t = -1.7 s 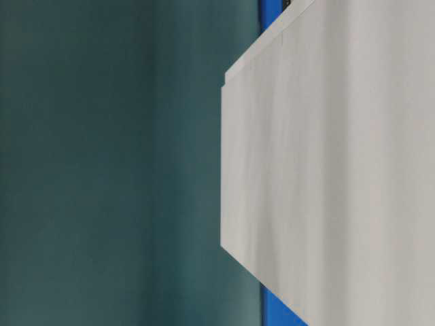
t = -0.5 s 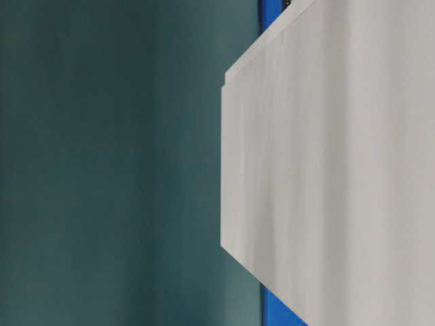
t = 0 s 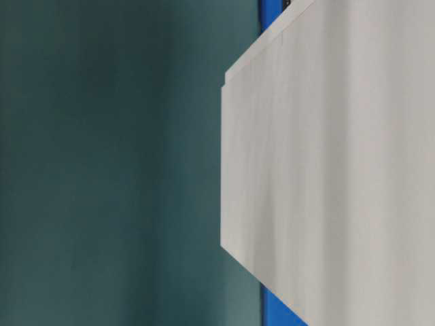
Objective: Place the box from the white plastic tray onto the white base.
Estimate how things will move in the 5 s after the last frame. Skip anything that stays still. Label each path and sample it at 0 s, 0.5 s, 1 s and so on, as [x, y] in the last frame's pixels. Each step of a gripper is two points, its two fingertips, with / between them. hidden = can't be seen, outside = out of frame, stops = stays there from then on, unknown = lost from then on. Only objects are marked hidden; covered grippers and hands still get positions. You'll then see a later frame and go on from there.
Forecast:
black robot gripper: outside outside [224, 0]/[190, 5] [243, 8]/[209, 16] [262, 16]/[228, 26] [277, 18]/[242, 29] [290, 14]/[254, 26] [301, 15]/[269, 27] [306, 17]/[285, 26] [284, 13]/[267, 19] [254, 6]/[238, 9]

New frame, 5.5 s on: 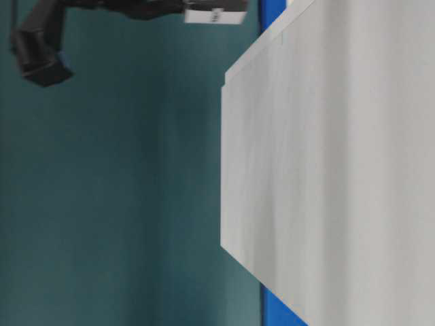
small black Dynamixel box: [217, 0] [184, 26] [163, 51] [187, 68] [204, 80] [210, 86] [215, 90] [220, 88] [222, 91] stops
black robot gripper: [223, 0]/[209, 0] [190, 24]/[177, 27] [169, 46]/[157, 53] [194, 65]/[181, 71] [211, 78]/[198, 83] [218, 84]/[205, 89] [224, 87]/[210, 92] [228, 85]/[214, 90] [230, 88]/[217, 92] [231, 90]/[217, 95] [236, 90]/[212, 97]

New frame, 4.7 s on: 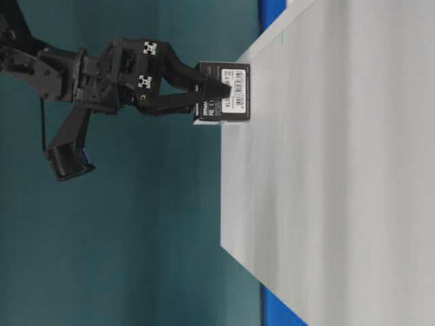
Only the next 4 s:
black robot gripper: [231, 91]/[217, 95] [239, 90]/[209, 98] [240, 92]/[207, 101] [161, 92]/[128, 99] [131, 65]/[103, 69] [102, 38]/[78, 39] [79, 7]/[57, 2] outside outside

